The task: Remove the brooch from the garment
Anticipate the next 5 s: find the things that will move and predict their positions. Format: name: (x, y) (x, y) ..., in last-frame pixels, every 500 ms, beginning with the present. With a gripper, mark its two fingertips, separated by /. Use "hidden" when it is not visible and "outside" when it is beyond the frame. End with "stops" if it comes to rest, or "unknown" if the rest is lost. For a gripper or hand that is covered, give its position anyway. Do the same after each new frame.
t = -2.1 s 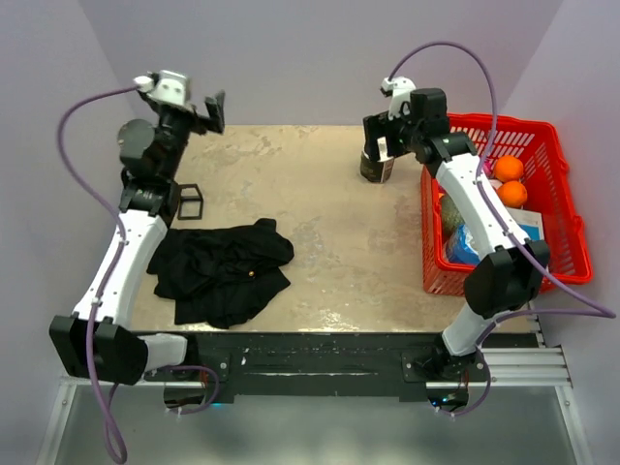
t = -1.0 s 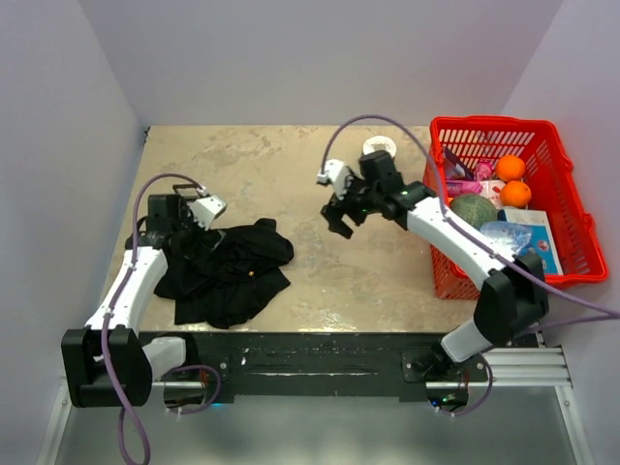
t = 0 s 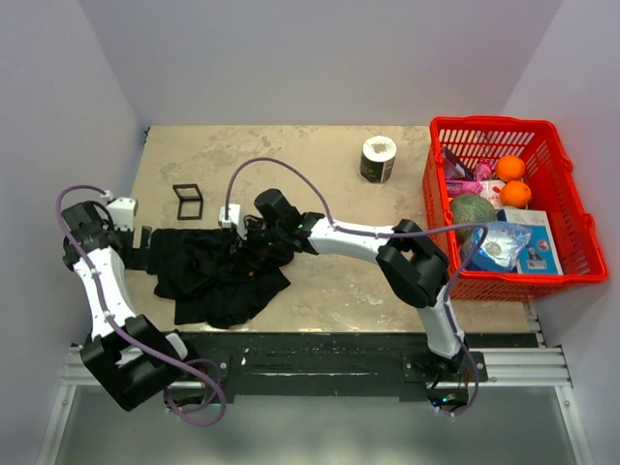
black garment: (221, 270) (221, 270) (227, 260) (238, 239) (265, 236) (268, 239) (267, 240) (267, 240) (267, 240) (270, 232) (280, 203)
small gold brooch: (251, 274) (251, 274) (260, 244) (277, 187) (323, 182) (340, 198) (342, 202) (343, 202) (343, 202) (348, 196) (370, 170)
robot's left gripper: (105, 258)/(142, 262) (125, 253)/(160, 259) (130, 251)/(164, 257) (156, 238)/(185, 250) (193, 241)/(214, 258) (198, 236)/(211, 249) (216, 263)/(224, 274) (211, 259)/(218, 267) (209, 266)/(212, 271) (208, 249)/(208, 249) (176, 161)/(176, 161)
robot's right gripper: (233, 268)/(236, 247) (213, 292)/(214, 275) (214, 268)/(214, 268) (255, 156)/(255, 156) (312, 144)/(312, 144) (336, 163)/(336, 163) (338, 167)/(338, 167) (337, 169)/(337, 169) (336, 168)/(336, 168) (340, 165)/(340, 165) (361, 130)/(361, 130)

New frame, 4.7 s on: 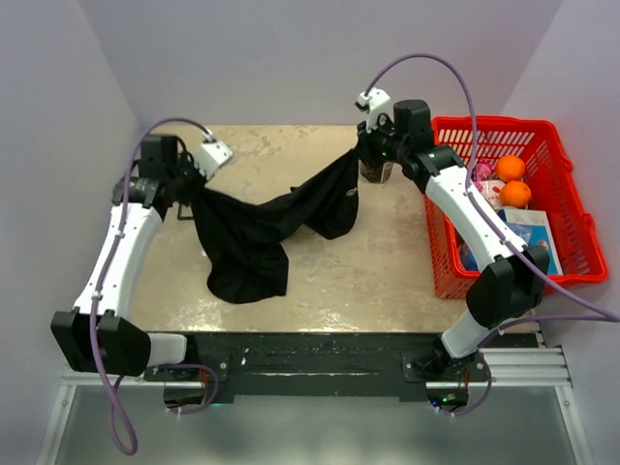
black garment: (271, 227) (285, 190) (284, 204) (308, 272) (308, 274) (308, 276) (308, 277) (298, 219) (293, 194) (295, 209) (305, 261)
small gold brooch: (351, 192) (383, 159) (410, 194) (391, 239) (383, 244) (375, 249) (367, 255) hidden hidden hidden hidden
robot's left gripper: (194, 186)/(194, 186) (164, 154)/(164, 154) (110, 117)/(110, 117) (195, 203)/(195, 203) (204, 221)/(204, 221) (207, 229)/(207, 229) (209, 234)/(209, 234) (205, 207)/(205, 207) (185, 154)/(185, 154) (144, 111)/(144, 111) (196, 174)/(196, 174)
robot's right gripper: (353, 153)/(353, 153) (386, 110)/(386, 110) (430, 132)/(430, 132) (375, 211)/(376, 209) (353, 224)/(362, 210) (349, 221)/(368, 209) (350, 228)/(359, 225) (357, 162)/(357, 162) (410, 144)/(410, 144) (441, 121)/(441, 121) (389, 187)/(389, 187)

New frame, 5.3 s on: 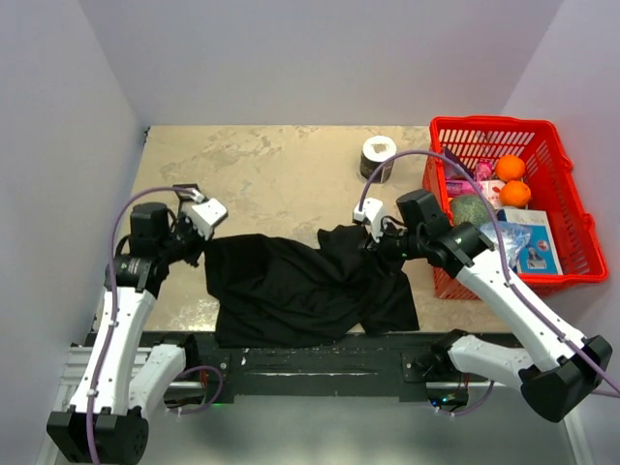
black garment: (307, 288) (310, 289) (310, 289) (310, 289) (309, 289) (294, 235) (309, 191) (330, 221) (312, 274) (304, 256) (299, 238)
small gold brooch: hidden (371, 265) (371, 265) (371, 265) (371, 265) (370, 264) hidden (385, 278) (388, 309) (376, 282) (365, 255)
robot's left gripper: (212, 239)/(212, 239) (210, 276)/(210, 276) (206, 270)/(206, 270) (204, 266)/(204, 266) (202, 260)/(202, 260) (175, 172)/(175, 172) (110, 133)/(110, 133) (78, 137)/(78, 137) (191, 184)/(191, 184) (209, 175)/(209, 175) (207, 153)/(207, 153)
robot's right gripper: (362, 271)/(369, 257) (340, 226)/(352, 213) (350, 217)/(364, 209) (363, 232)/(374, 228) (354, 234)/(354, 234) (374, 132)/(374, 132) (450, 116)/(450, 116) (506, 107)/(506, 107) (383, 135)/(383, 135) (347, 143)/(347, 143) (342, 129)/(342, 129)

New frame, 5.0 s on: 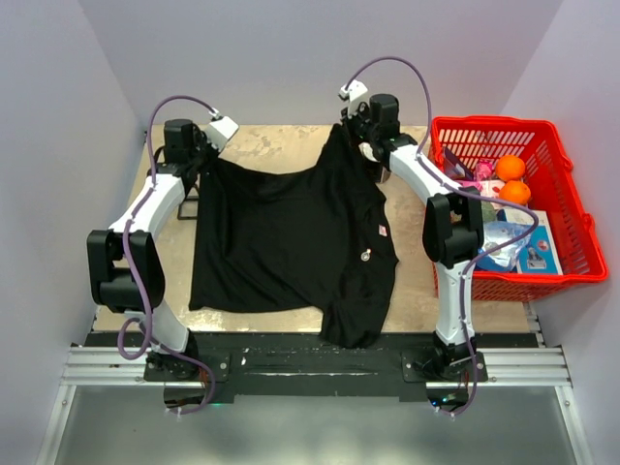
black garment: (299, 237) (298, 243) (298, 243) (298, 243) (298, 243) (298, 243) (298, 243) (292, 247) stops
robot's left gripper: (207, 154)/(207, 154) (208, 130)/(229, 147) (259, 221)/(269, 237) (257, 238)/(266, 252) (257, 247)/(266, 261) (259, 242)/(268, 255) (263, 242)/(272, 254) (266, 241)/(276, 252) (266, 237)/(276, 249) (290, 234)/(298, 244) (315, 247)/(322, 252)
robot's right gripper: (342, 129)/(342, 129) (343, 129)/(357, 120) (361, 224)/(370, 214) (371, 245)/(382, 234) (372, 257)/(382, 247) (374, 256)/(379, 251) (374, 253)/(374, 252) (340, 264)/(342, 261) (345, 256)/(350, 249) (347, 246)/(349, 243) (350, 261)/(352, 259)

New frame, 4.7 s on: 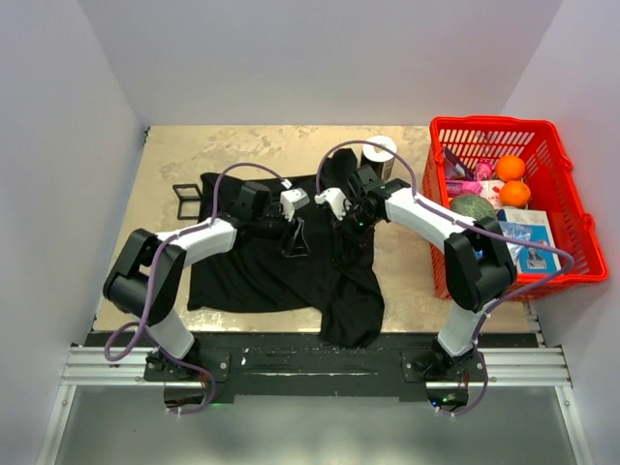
robot's left gripper: (302, 242)/(310, 251) (312, 255)/(319, 259) (318, 246)/(325, 255) (341, 244)/(339, 263) (356, 255)/(351, 267) (346, 266)/(346, 266) (335, 263)/(335, 263) (329, 265)/(329, 265) (327, 263)/(327, 263) (319, 268)/(319, 268) (320, 264)/(320, 264)
robot's right gripper: (348, 250)/(349, 248) (356, 263)/(358, 260) (362, 260)/(365, 257) (355, 254)/(360, 250) (356, 257)/(361, 254) (358, 256)/(362, 254) (367, 254)/(370, 252) (351, 248)/(360, 242) (334, 260)/(340, 256) (343, 255)/(343, 255) (350, 250)/(352, 248)

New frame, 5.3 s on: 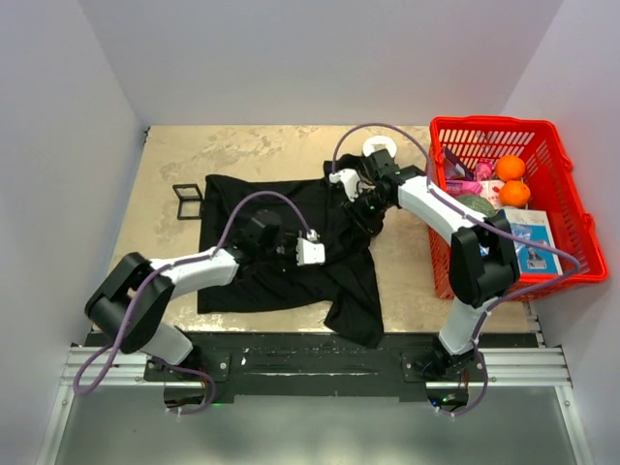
robot's left gripper: (310, 250)/(310, 257) (287, 228)/(292, 232) (290, 240)/(294, 241) (287, 241)/(291, 242) stops
robot's right gripper: (353, 236)/(358, 230) (325, 235)/(326, 232) (328, 264)/(329, 262) (324, 269)/(324, 268) (322, 255)/(323, 254) (324, 266)/(325, 264) (321, 272)/(321, 271) (326, 254)/(326, 252) (329, 270)/(328, 269) (328, 270)/(327, 269) (327, 263)/(326, 262)

